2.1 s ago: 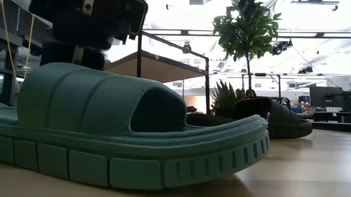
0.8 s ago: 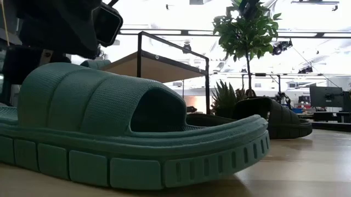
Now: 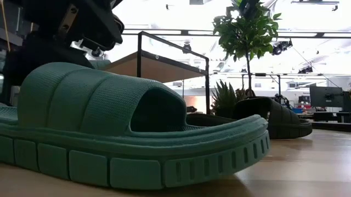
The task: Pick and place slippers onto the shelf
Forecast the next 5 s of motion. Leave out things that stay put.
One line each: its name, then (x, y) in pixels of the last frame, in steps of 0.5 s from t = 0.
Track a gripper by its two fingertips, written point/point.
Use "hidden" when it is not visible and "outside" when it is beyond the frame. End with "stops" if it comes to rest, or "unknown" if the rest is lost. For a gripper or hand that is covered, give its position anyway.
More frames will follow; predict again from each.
teal slipper: (118, 130) (118, 130) (118, 130) (128, 104) (145, 61) (103, 29) (47, 0) (65, 1) (85, 6) (108, 19) (117, 36)
robot's left gripper: (119, 85)/(137, 55) (126, 100)/(148, 68) (130, 102)/(146, 78) (137, 91)/(138, 90) (125, 64)/(125, 63) outside outside outside outside (102, 2)/(102, 2) (108, 22)/(108, 22)
robot's right gripper: outside outside outside outside outside outside outside outside outside/(218, 6) outside/(216, 7) (215, 2)/(216, 10)

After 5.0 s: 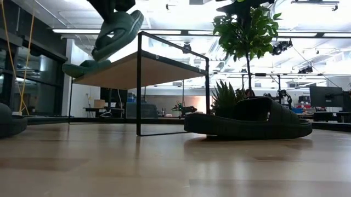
teal slipper: (117, 36) (118, 37) (112, 41) (104, 44) (99, 48) (101, 52) (102, 53) (102, 54) (99, 56) (99, 57) (98, 60)
robot's left gripper: (108, 22)/(108, 22) (109, 25)/(109, 25) (109, 23)/(109, 23) (95, 28)/(95, 28) (88, 34)/(88, 34) (88, 39)/(88, 39) (90, 41)/(90, 41) (91, 43)/(89, 43) (93, 44)/(88, 43) (94, 44)/(90, 43) (100, 43)/(96, 43)

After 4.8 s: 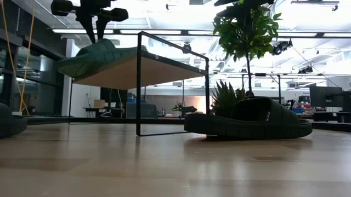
robot's left gripper: (98, 43)/(94, 43) (103, 43)/(100, 43) (116, 12)/(115, 12) outside outside (68, 16)/(68, 15) (102, 26)/(102, 26) (117, 30)/(117, 30) (116, 49)/(116, 49) (115, 54)/(115, 54) (122, 52)/(122, 52)
robot's right gripper: (214, 7)/(216, 14) (214, 7)/(216, 14) (214, 6)/(215, 14) (217, 5)/(217, 14) (218, 0)/(218, 9) outside/(219, 4) stops

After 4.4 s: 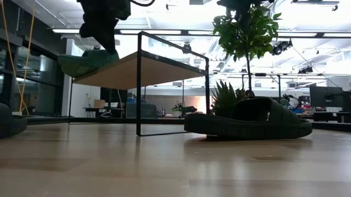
robot's left gripper: (115, 54)/(115, 54) (118, 53)/(118, 53) (124, 56)/(124, 56) (120, 66)/(120, 66) (120, 65)/(120, 65) (120, 64)/(120, 64) (126, 61)/(126, 61) (129, 61)/(129, 61) (149, 29)/(149, 29) outside outside
robot's right gripper: outside/(217, 3) outside/(217, 4) outside/(217, 4) outside/(218, 6) outside/(218, 7) outside/(218, 7) outside/(218, 7) outside/(219, 9) (221, 3)/(220, 11) (235, 19)/(234, 28) (247, 37)/(247, 46)

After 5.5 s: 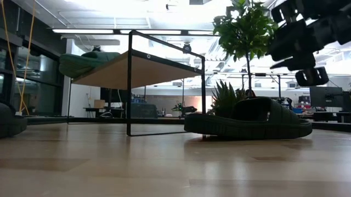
black slipper: (248, 121) (248, 121) (247, 121) (239, 121) (242, 104) (241, 35) (208, 2) (174, 3) (156, 12) (148, 31) (146, 49)
robot's right gripper: (264, 57)/(268, 68) (263, 89)/(276, 103) (254, 101)/(267, 116) (247, 105)/(253, 112) (255, 92)/(256, 93) (262, 14)/(263, 16) outside outside (175, 1)/(175, 1) (166, 19)/(166, 20) (163, 34)/(163, 34)

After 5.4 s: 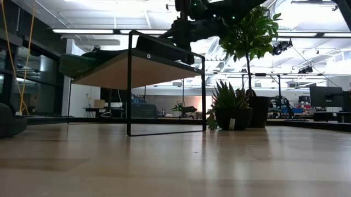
black slipper: (144, 52) (144, 54) (144, 56) (144, 58) stops
robot's left gripper: outside outside outside outside outside outside outside outside (116, 4)/(116, 4) (89, 14)/(89, 14) (82, 24)/(82, 24)
robot's right gripper: (161, 39)/(161, 39) (160, 40)/(160, 41) (159, 39)/(160, 46) (158, 46)/(162, 56) (158, 50)/(162, 59) (160, 55)/(165, 63) (162, 49)/(167, 56) (170, 39)/(175, 48) (180, 52)/(180, 52) (175, 54)/(175, 54) (173, 53)/(173, 53)

